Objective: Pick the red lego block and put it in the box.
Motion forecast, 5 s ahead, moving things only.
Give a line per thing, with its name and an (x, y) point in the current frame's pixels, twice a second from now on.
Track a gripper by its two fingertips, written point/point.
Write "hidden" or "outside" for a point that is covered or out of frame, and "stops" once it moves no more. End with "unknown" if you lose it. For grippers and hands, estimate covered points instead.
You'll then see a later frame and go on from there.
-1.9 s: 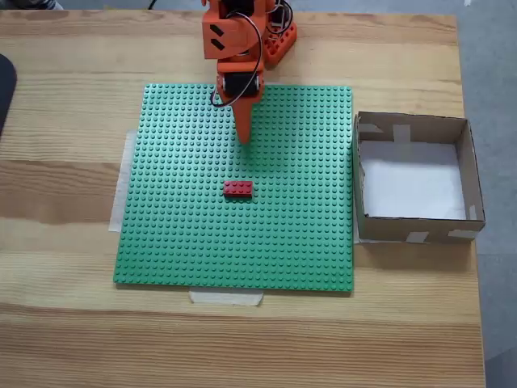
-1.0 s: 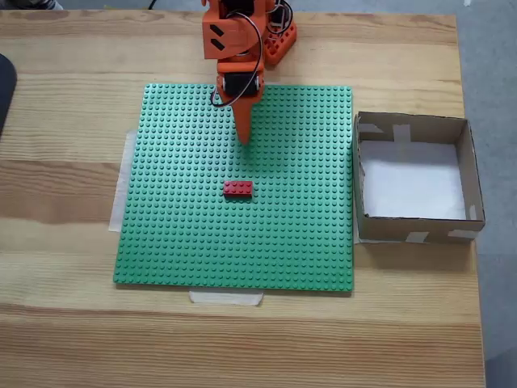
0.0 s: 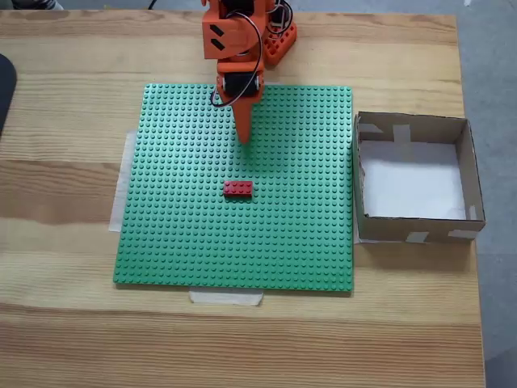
orange gripper: (244, 143)/(244, 139) (244, 143)/(244, 139) (244, 143)/(244, 139) (244, 143)/(244, 139) (241, 137)/(241, 132) (237, 129)/(237, 124) (229, 137)/(229, 130) (228, 167)/(229, 147) (228, 194)/(230, 164) (230, 207)/(232, 174) (232, 213)/(233, 179)

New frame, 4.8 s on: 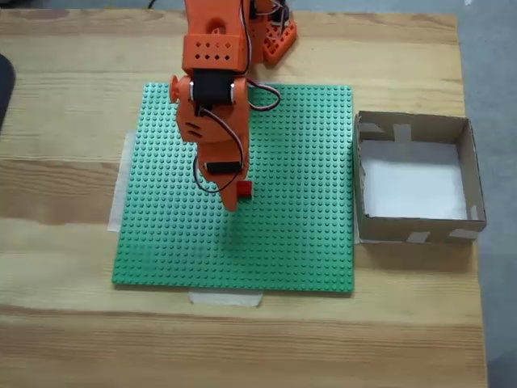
red lego block: (238, 189) (238, 189) (238, 189) (239, 189) (247, 183) (263, 171) (307, 154) (364, 130) (397, 127) (427, 138) (430, 149)
orange gripper: (231, 210)/(233, 177) (231, 209)/(233, 181) (232, 205)/(234, 182) (234, 201)/(235, 182) (242, 194)/(243, 177) (261, 181)/(259, 164) (308, 163)/(303, 148) (369, 138)/(359, 125) (406, 134)/(392, 123) (435, 145)/(420, 135) (439, 156)/(423, 146)

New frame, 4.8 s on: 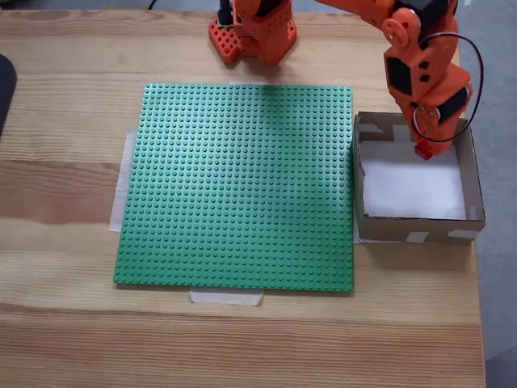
red lego block: (429, 145) (431, 154) (429, 153) (424, 174) (436, 213) (440, 222) stops
orange gripper: (438, 153)/(422, 142) (440, 162)/(425, 151) (438, 160)/(423, 150) (435, 162)/(418, 148) (433, 164)/(413, 149) (391, 141)/(379, 130) (317, 134)/(313, 128) (264, 137)/(263, 133) (249, 140)/(249, 136) (238, 141)/(238, 137) (239, 141)/(239, 137)

